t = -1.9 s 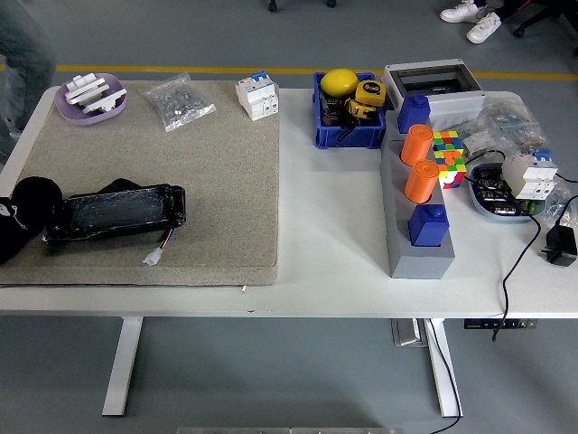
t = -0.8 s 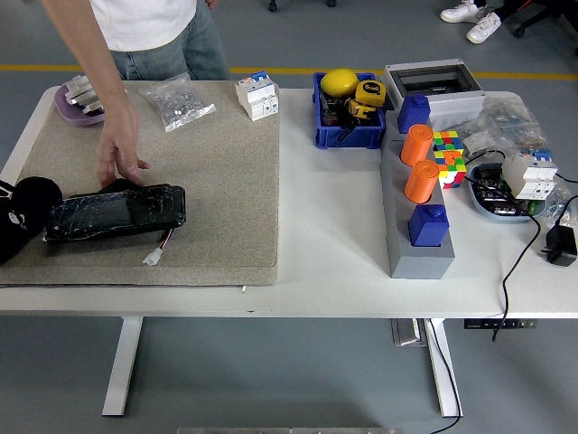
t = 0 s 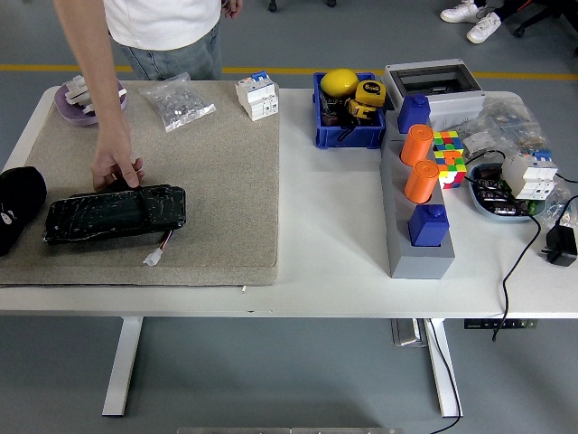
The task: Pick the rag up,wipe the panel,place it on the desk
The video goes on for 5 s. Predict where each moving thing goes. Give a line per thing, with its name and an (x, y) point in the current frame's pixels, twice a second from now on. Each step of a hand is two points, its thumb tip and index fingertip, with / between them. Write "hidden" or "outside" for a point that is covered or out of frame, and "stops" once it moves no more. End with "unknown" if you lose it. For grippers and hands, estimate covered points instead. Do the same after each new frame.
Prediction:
black cloth rag: (14, 206) (10, 189) (28, 210) (56, 212) (95, 211) (143, 213) (171, 215) (152, 211) (110, 206) (65, 206) (32, 208)
left robot hand, white and black: outside outside (13, 207)/(22, 192) (44, 208)/(53, 192) (83, 206)/(94, 190) (131, 208)/(144, 192) (162, 208)/(175, 194) (142, 205)/(154, 189) (100, 201)/(110, 184) (54, 202)/(61, 184) (20, 203)/(26, 185)

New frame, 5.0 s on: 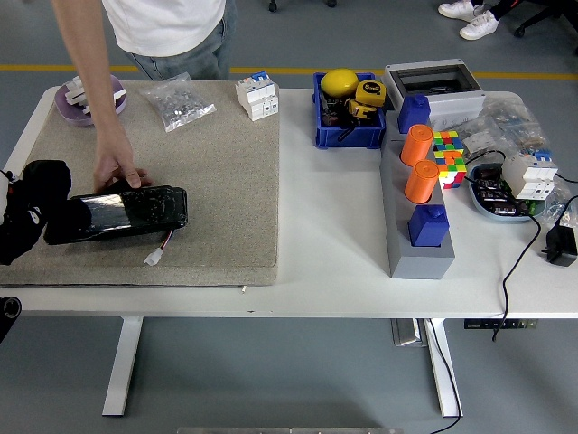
black cloth rag: (32, 208) (67, 207) (111, 207) (158, 210) (184, 216) (160, 211) (118, 207) (74, 209) (31, 217) (63, 211) (128, 209)
left robot hand, white and black: (20, 203)/(26, 185) (55, 202)/(63, 184) (100, 202)/(109, 185) (148, 205)/(160, 189) (177, 211)/(191, 196) (149, 206)/(160, 190) (107, 204)/(117, 186) (61, 208)/(70, 189) (21, 215)/(26, 196) (51, 208)/(59, 189) (119, 205)/(129, 187)

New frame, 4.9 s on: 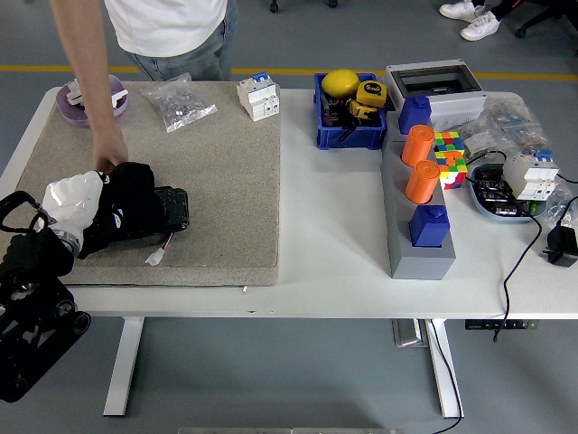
black cloth rag: (116, 208) (180, 212) (193, 217) (163, 207) (129, 203) (77, 207) (28, 212) (11, 198) (18, 206) (23, 212) (26, 213)
left robot hand, white and black: (106, 204)/(116, 186) (171, 207)/(184, 192) (185, 213)/(200, 198) (153, 203)/(164, 186) (118, 199)/(128, 182) (67, 203)/(75, 185) (17, 209)/(23, 190) outside (1, 207)/(5, 190) (4, 208)/(12, 191) (7, 205)/(19, 186)
human hand: (136, 187)/(96, 193) (136, 187)/(95, 193) (137, 187)/(94, 193) (135, 186)/(92, 193) (135, 186)/(92, 193) (135, 186)/(93, 193) (135, 185)/(93, 193) (136, 184)/(95, 192) (101, 52)/(93, 65) outside outside

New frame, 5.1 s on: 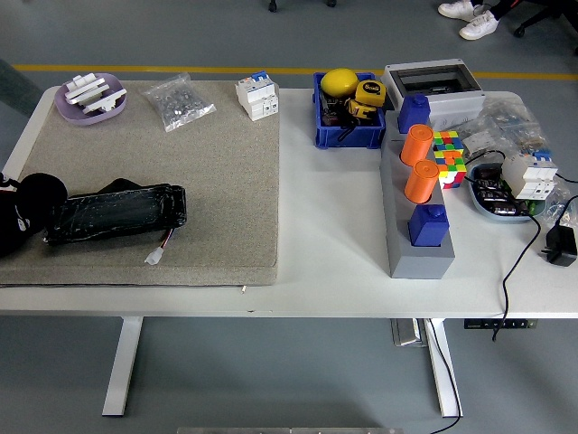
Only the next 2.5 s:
robot's left hand: (13, 206) (8, 180) (6, 158) outside stops

